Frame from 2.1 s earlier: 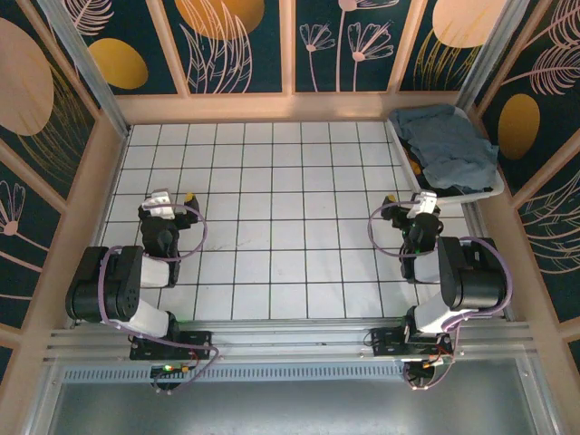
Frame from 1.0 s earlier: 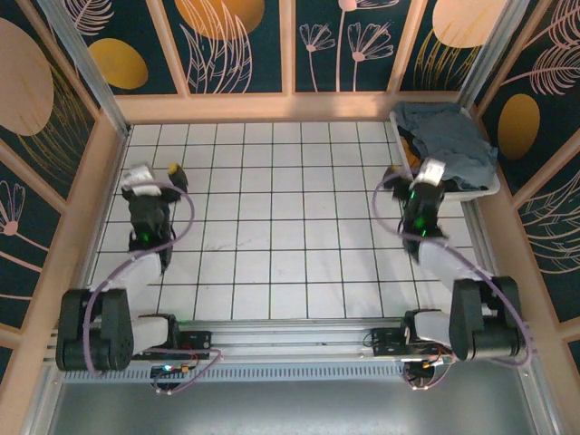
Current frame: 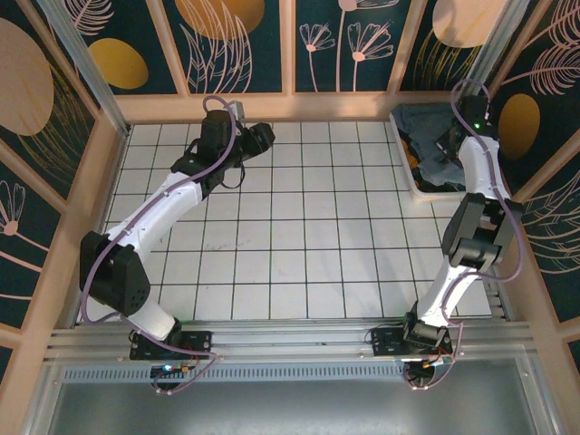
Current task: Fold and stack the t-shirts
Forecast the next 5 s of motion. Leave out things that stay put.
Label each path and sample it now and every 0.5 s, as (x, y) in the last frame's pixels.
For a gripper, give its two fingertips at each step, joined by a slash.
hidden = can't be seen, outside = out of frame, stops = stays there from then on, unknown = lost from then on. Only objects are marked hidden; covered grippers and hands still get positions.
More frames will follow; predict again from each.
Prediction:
blue-grey t-shirt: (439, 141) (390, 117) (301, 153) (267, 189) (269, 189) (269, 189) (259, 197) (248, 207) (248, 208) (242, 209) (249, 207)
robot's left gripper: (256, 137)/(269, 131) (238, 127)/(250, 121) (164, 133)/(183, 119) (237, 188)/(259, 184) (272, 224)/(297, 231) (288, 230)/(306, 236) (244, 241)/(244, 241) (225, 240)/(226, 240) (223, 243)/(224, 243) (219, 245)/(219, 245) (209, 242)/(209, 242)
robot's right gripper: (453, 151)/(453, 152) (427, 62)/(428, 63) (233, 120)/(249, 120) (319, 161)/(334, 167) (355, 184)/(369, 192) (355, 185)/(369, 193) (355, 187)/(369, 195) (297, 242)/(312, 238) (290, 270)/(302, 263) (299, 247)/(299, 247) (340, 149)/(341, 149)

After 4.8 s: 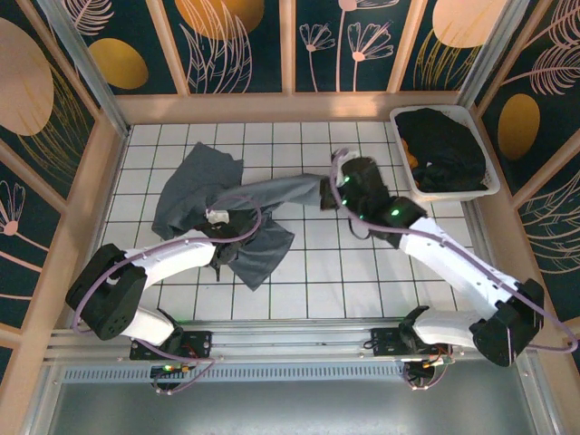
blue-grey t-shirt: (233, 209) (273, 203) (293, 202) (293, 200) (294, 195) (297, 170) (281, 147) (281, 168) (272, 206) (269, 219) (268, 224)
robot's left gripper: (213, 246)/(214, 246) (202, 239)/(203, 239) (200, 238)/(200, 238) (203, 236)/(204, 236) (205, 235)/(206, 235) (213, 161)/(214, 161) (109, 115)/(110, 115) (147, 48)/(148, 47) (182, 149)/(202, 137) (199, 222)/(213, 212) (194, 233)/(205, 220)
robot's right gripper: (322, 184)/(323, 184) (366, 100)/(366, 100) (362, 123)/(375, 129) (368, 209)/(386, 216) (373, 212)/(378, 214) (386, 134)/(386, 134) (449, 100)/(449, 100) (424, 68)/(424, 68) (374, 139)/(387, 147) (341, 220)/(353, 226) (353, 232)/(365, 239)

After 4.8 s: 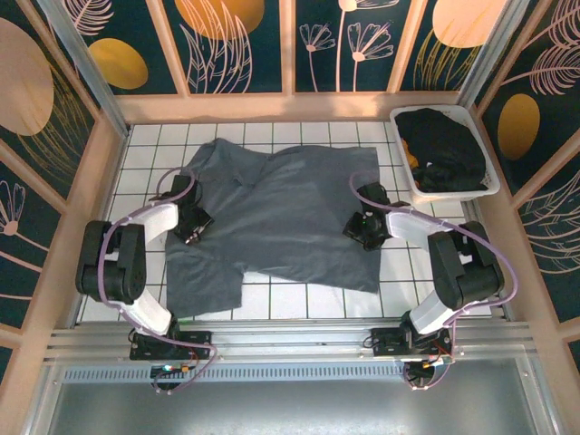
robot's left gripper: (195, 236)/(207, 225) (196, 187)/(207, 171) (201, 188)/(209, 175) (204, 190)/(211, 178) (208, 181)/(211, 177) (200, 187)/(208, 174) (188, 188)/(196, 177) (190, 187)/(198, 177) (196, 188)/(202, 181) (197, 179)/(199, 176) (195, 182)/(199, 179)
robot's right gripper: (349, 234)/(361, 241) (338, 202)/(352, 208) (330, 193)/(344, 199) stops

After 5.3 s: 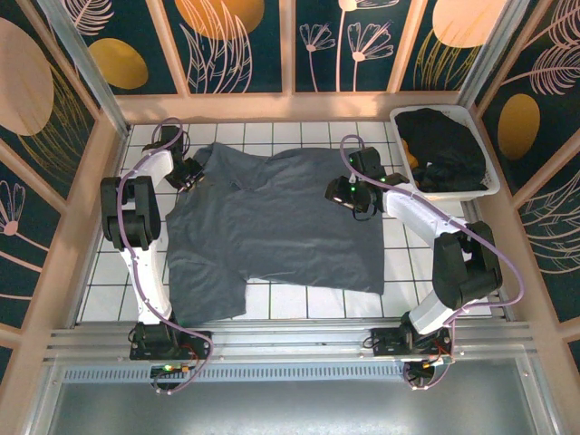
blue-grey t-shirt: (269, 227) (269, 227) (269, 227) (269, 227) (269, 227) (269, 227) (269, 225) (270, 220) (271, 216) (275, 211) (278, 204)
robot's left gripper: (193, 185)/(199, 180) (200, 186)/(201, 185) (199, 180)/(199, 179) (200, 179)/(201, 178) (200, 182)/(203, 179) (202, 181)/(204, 179) (207, 166)/(207, 166) (215, 99)/(215, 98) (220, 129)/(225, 115) (220, 187)/(227, 177) (221, 168)/(230, 156)
robot's right gripper: (330, 195)/(342, 201) (330, 198)/(343, 203) (330, 198)/(343, 204) (331, 198)/(343, 204) (330, 198)/(343, 204) (330, 200)/(342, 205) (330, 200)/(342, 205) (332, 200)/(344, 205) (344, 207)/(356, 214) (354, 210)/(365, 217) (363, 178)/(374, 185)

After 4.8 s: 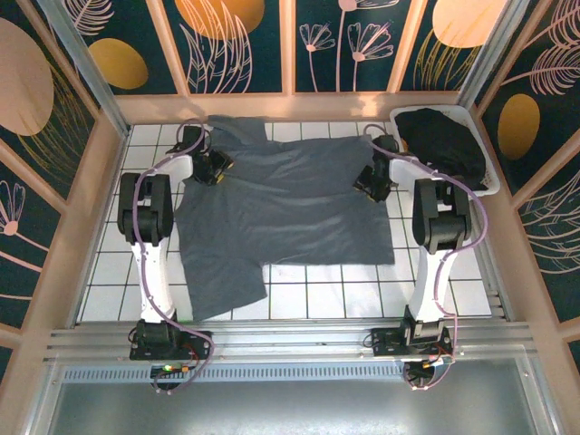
blue-grey t-shirt: (276, 208) (281, 198) (282, 197) (282, 197) (282, 196) (282, 196) (282, 196) (278, 200) (277, 200) (281, 193) (280, 181)
robot's left gripper: (221, 176)/(229, 165) (210, 165)/(222, 152) (216, 251)/(232, 245) (202, 301)/(220, 295) (212, 293)/(213, 292) (205, 274)/(206, 274) (204, 273)/(205, 273) (200, 277)/(201, 277) (199, 290)/(199, 290) (217, 222)/(218, 222) (204, 174)/(205, 174)
robot's right gripper: (359, 189)/(369, 196) (363, 176)/(376, 184) (360, 200)/(375, 208) (353, 212)/(368, 220) (369, 218)/(382, 227) (393, 236)/(401, 246) (395, 243)/(399, 249) (396, 246)/(396, 246) (391, 258)/(391, 258) (390, 238)/(391, 238) (391, 210)/(391, 211)

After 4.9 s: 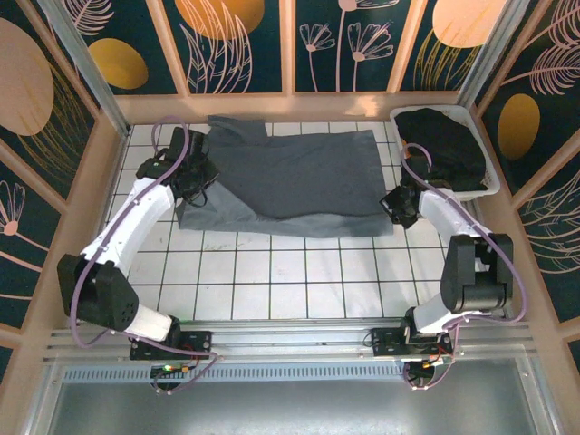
blue-grey t-shirt: (280, 181) (280, 178) (279, 176) (279, 175) (279, 175) (273, 181) (264, 202) (264, 208) stops
robot's left gripper: (207, 178)/(208, 177) (195, 173)/(195, 172) (194, 170)/(194, 169) (186, 171)/(201, 160) (199, 203)/(204, 199) (190, 219)/(193, 216) (177, 251)/(182, 243) (205, 248)/(215, 233) (212, 254)/(219, 244) (217, 242)/(217, 242) (234, 210)/(235, 210)
robot's right gripper: (390, 214)/(390, 214) (390, 198)/(391, 198) (387, 190)/(387, 190) (378, 175)/(389, 185) (375, 195)/(381, 199) (364, 210)/(370, 213) (357, 241)/(369, 246) (326, 210)/(342, 217) (321, 207)/(336, 214) stops

